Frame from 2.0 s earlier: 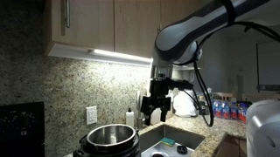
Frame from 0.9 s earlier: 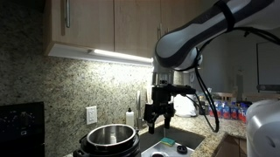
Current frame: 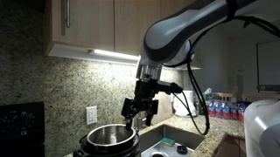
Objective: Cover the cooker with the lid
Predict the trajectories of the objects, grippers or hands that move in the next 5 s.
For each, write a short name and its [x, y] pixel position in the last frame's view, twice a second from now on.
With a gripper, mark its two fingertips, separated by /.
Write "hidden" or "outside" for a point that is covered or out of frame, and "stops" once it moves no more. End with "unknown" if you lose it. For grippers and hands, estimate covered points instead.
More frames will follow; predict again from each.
gripper: [148, 126]/[130, 130] [111, 129]/[84, 133] [71, 142]/[32, 143] [66, 147]/[27, 148] outside outside outside outside outside outside outside

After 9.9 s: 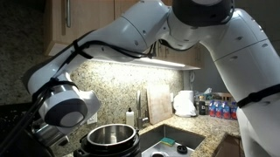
black pressure cooker lid: hidden hidden hidden hidden [20, 154] [21, 154] [32, 155] [31, 153] [32, 148] [45, 137] [74, 131]
gripper: outside outside outside outside outside outside [14, 151]/[14, 150] [16, 142]/[16, 141] [17, 133]/[17, 132] [38, 119]/[38, 118] [71, 113]/[71, 112]

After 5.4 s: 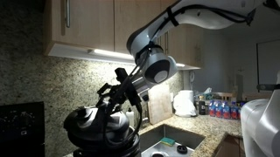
black pressure cooker lid: [97, 126] [106, 128] [110, 132] [109, 134] [109, 134] [107, 135] [105, 137] [106, 136] [109, 136] stops
gripper: [95, 108]/[95, 107] [111, 105]/[111, 105] [105, 117]/[105, 117] [106, 118]/[106, 118] [105, 118]/[105, 118] [104, 119]/[104, 118] [99, 121]/[99, 121] [100, 121]/[99, 120] [104, 120]/[104, 120] stops

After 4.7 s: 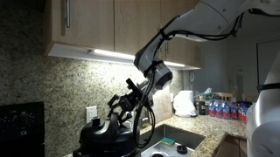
gripper: [107, 119]/[107, 119] [106, 119]/[106, 118] [106, 118]/[106, 118] [106, 118]/[106, 118] [107, 120]/[107, 120] [107, 120]/[107, 120] [109, 120]/[109, 119] [111, 119]/[112, 119] [113, 120]/[114, 117] [113, 121]/[117, 110] [112, 120]/[117, 104]

